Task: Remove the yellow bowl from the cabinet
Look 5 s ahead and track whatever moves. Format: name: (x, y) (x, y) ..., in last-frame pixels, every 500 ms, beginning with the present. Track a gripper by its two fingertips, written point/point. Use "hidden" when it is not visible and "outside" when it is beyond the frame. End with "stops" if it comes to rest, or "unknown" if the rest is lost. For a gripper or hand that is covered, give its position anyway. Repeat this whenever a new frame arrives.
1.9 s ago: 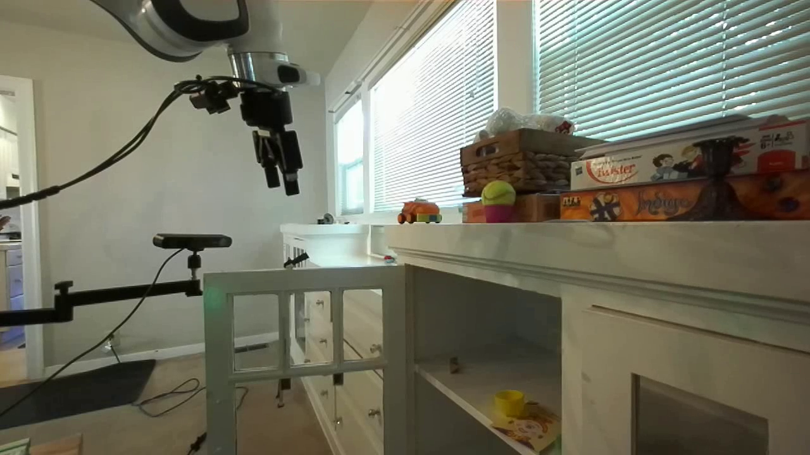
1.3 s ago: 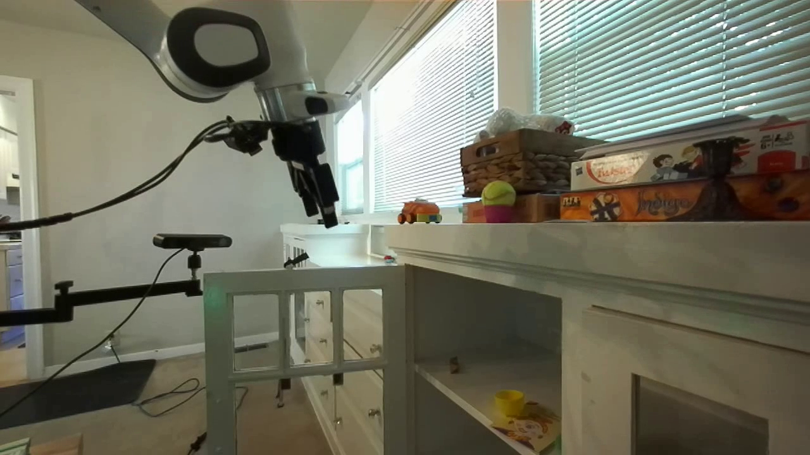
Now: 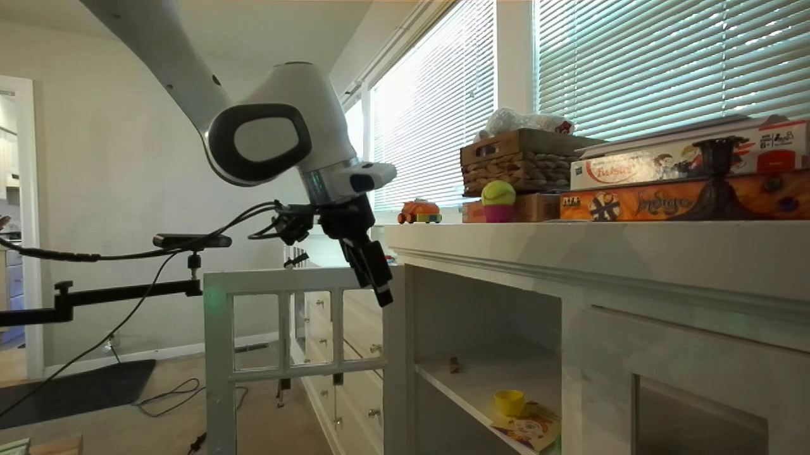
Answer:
gripper: (386, 302)/(367, 286) (405, 330)/(384, 311) (408, 332)/(386, 312) (429, 363)/(406, 340) (446, 394)/(423, 366) (474, 411)/(449, 381) (473, 408)/(448, 378) (476, 398)/(448, 370) (485, 406)/(455, 379) (501, 414)/(469, 387) (508, 415)/(477, 387)

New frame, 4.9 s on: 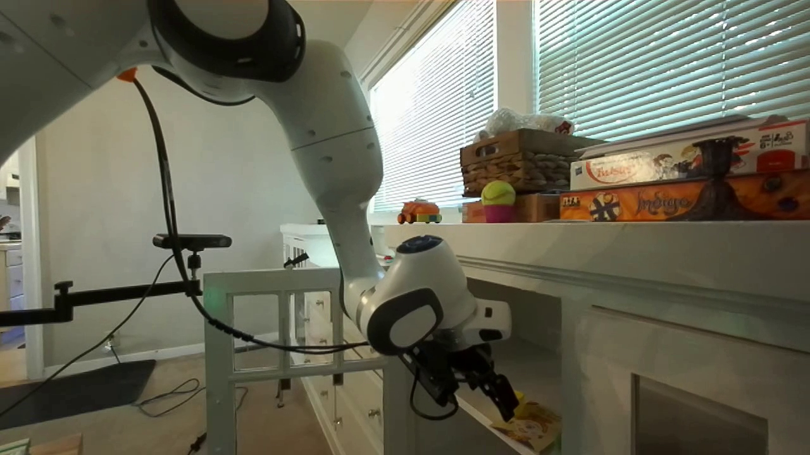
gripper: (505, 415)/(475, 387) (518, 411)/(488, 384) (521, 401)/(492, 375) (517, 404)/(488, 378) (518, 402)/(489, 377) (517, 402)/(488, 378) (519, 406)/(490, 382) (522, 407)/(492, 384) (525, 408)/(494, 385) stops

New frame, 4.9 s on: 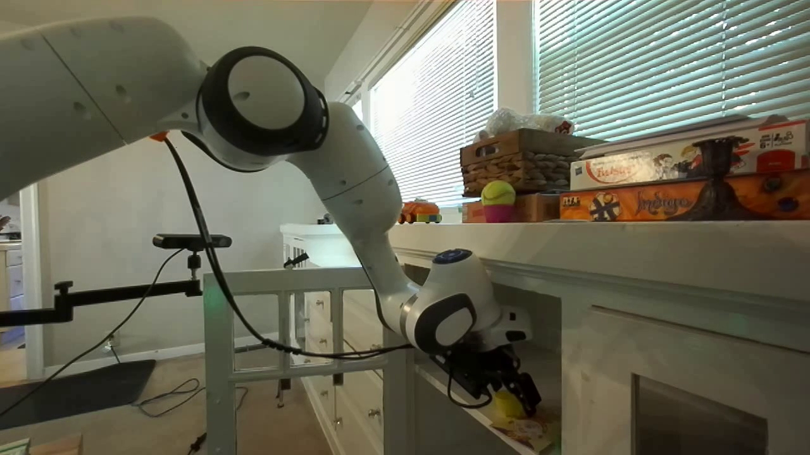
small yellow bowl: (509, 403) (509, 403) (509, 403) (509, 403) (508, 403) (507, 403) (504, 400) (488, 391) (460, 385) (429, 381) (406, 363)
gripper: (528, 412)/(497, 389) (524, 410)/(494, 387) (520, 409)/(490, 387) (520, 411)/(490, 389) (519, 413)/(492, 393) (516, 412)/(496, 397) (514, 410)/(494, 396) (500, 404)/(480, 390) (470, 405)/(451, 391) (440, 394)/(419, 380) (420, 373)/(395, 362)

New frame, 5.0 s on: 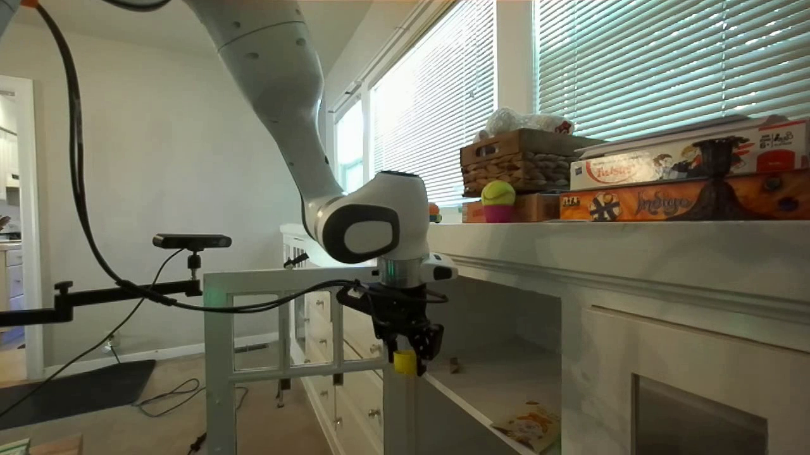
small yellow bowl: (406, 363) (404, 329) (416, 283) (387, 271) (389, 262) (404, 247) (419, 231) (442, 207) (461, 194) (486, 196) (506, 200)
gripper: (420, 373)/(395, 362) (421, 337)/(391, 330) (433, 290)/(401, 287) (397, 281)/(366, 270) (402, 279)/(372, 268) (421, 262)/(392, 252) (435, 243)/(407, 235) (461, 215)/(432, 210) (480, 202)/(452, 197) (501, 203)/(474, 198) (532, 214)/(504, 209)

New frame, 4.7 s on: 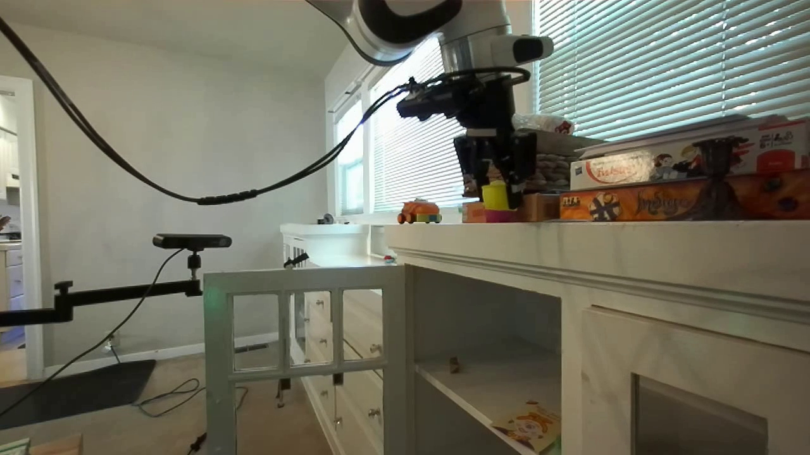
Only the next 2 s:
small yellow bowl: (497, 197) (514, 202) (531, 208) (539, 210) (539, 210)
gripper: (516, 208)/(488, 202) (542, 218)/(514, 212) (556, 216)/(528, 211) (565, 213)/(523, 205) (564, 212)/(522, 205)

